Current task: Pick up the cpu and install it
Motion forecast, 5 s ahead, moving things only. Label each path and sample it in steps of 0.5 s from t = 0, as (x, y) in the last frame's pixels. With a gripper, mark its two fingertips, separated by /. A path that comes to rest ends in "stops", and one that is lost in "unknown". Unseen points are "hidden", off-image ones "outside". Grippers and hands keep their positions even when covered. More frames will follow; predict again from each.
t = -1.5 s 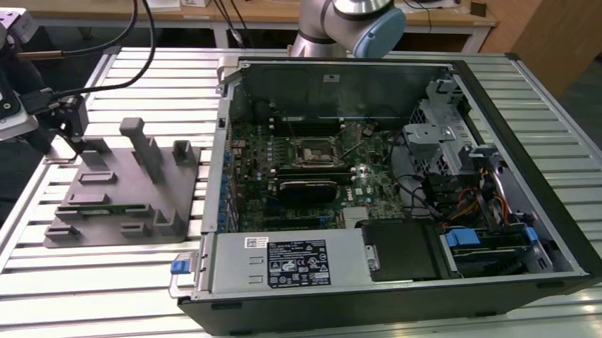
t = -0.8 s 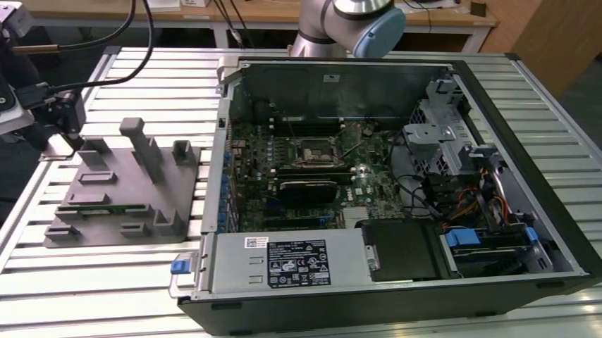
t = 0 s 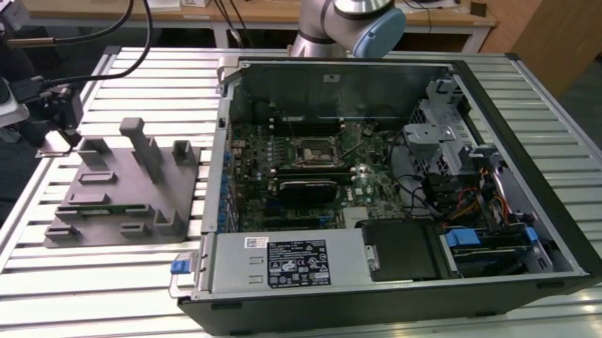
silver square CPU: (54, 144) (51, 141) (49, 139) (47, 136) (44, 133) (42, 130) (39, 127) (35, 122) (31, 117) (26, 113) (23, 108)
gripper: (78, 150)/(48, 151) (77, 148)/(46, 149) (75, 146)/(44, 147) (73, 143)/(42, 144) (71, 141)/(39, 141) (69, 138)/(37, 138) (66, 135)/(34, 135) (63, 130)/(30, 131) (59, 126)/(26, 126) (56, 121)/(22, 121) (53, 117)/(18, 117)

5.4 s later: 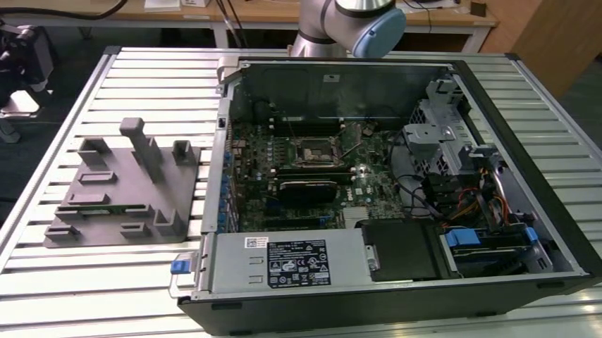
silver square CPU: (20, 103) (16, 98) (12, 92) (8, 87) (3, 80) (5, 78) (11, 78) (19, 79) (26, 79) (32, 80) (40, 82)
gripper: (50, 113)/(15, 113) (46, 108)/(11, 108) (42, 103)/(6, 103) (38, 98)/(1, 98) (33, 91)/outside (35, 90)/outside (43, 90)/(6, 90) (50, 90)/(13, 90) (58, 90)/(21, 90) (63, 91)/(26, 92) (71, 92)/(34, 92)

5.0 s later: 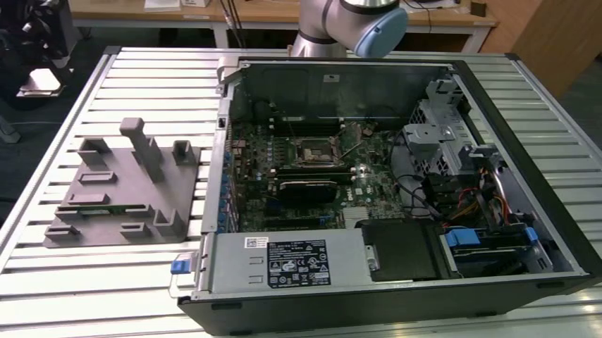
silver square CPU: (40, 82) (47, 83) (53, 84) (60, 84) (66, 85) (73, 86) (81, 87) (89, 87) (96, 88) (103, 89) (110, 90)
gripper: (71, 92)/(34, 92) (77, 93)/(41, 93) (82, 94)/(46, 94) (88, 94)/(52, 94) (93, 95)/(58, 95) (100, 96)/(64, 96) (107, 96)/(72, 96) (114, 97)/(79, 97) (121, 98)/(86, 98) (128, 98)/(93, 98) (134, 99)/(100, 99)

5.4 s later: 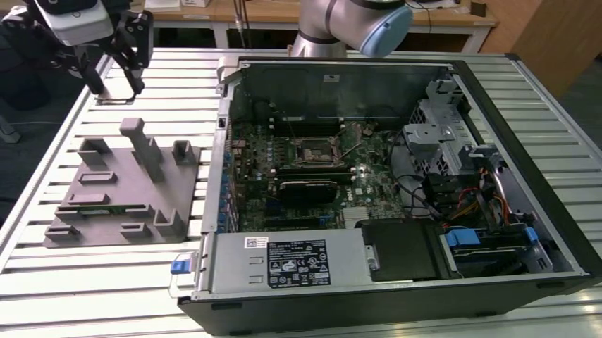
silver square CPU: (116, 90) (123, 91) (129, 91) (136, 92) (145, 93) (155, 94) (166, 94) (177, 95) (184, 96) (191, 96) (199, 97)
gripper: (139, 100)/(105, 100) (145, 100)/(112, 100) (152, 101)/(118, 101) (159, 102)/(126, 102) (168, 102)/(134, 102) (177, 103)/(144, 103) (187, 103)/(155, 104) (196, 104)/(164, 104) (204, 105)/(172, 105) (211, 105)/(180, 105) (219, 106)/(187, 106)

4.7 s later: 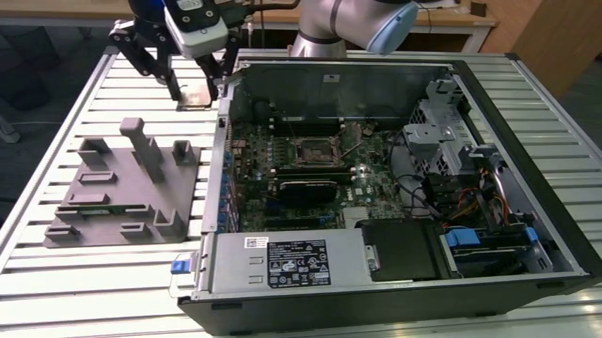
silver square CPU: (194, 97) (203, 97) (212, 98) (221, 99) (230, 99) (238, 100) (247, 100) (258, 100) (270, 99) (281, 98) (292, 98)
gripper: (214, 105)/(183, 105) (222, 106)/(190, 106) (230, 106)/(199, 107) (238, 107)/(207, 107) (246, 107)/(216, 108) (255, 108)/(224, 108) (262, 109)/(231, 109) (271, 109)/(241, 109) (284, 107)/(255, 107) (296, 106)/(267, 106) (305, 105)/(276, 105)

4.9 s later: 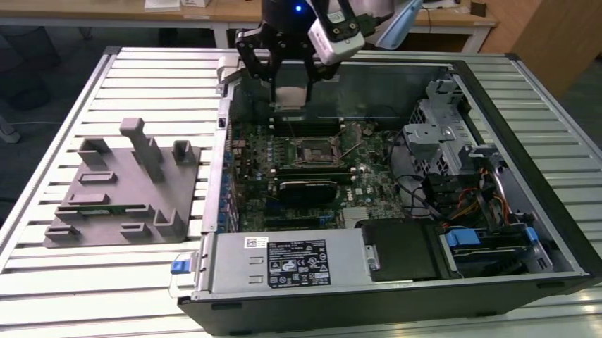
silver square CPU: (291, 98) (298, 97) (307, 97) (318, 97) (326, 97) (330, 97) stops
gripper: (303, 105)/(275, 105) (310, 104)/(282, 104) (318, 104)/(290, 104) (329, 104)/(302, 104) (338, 104)/(311, 104) (344, 104)/(317, 104) stops

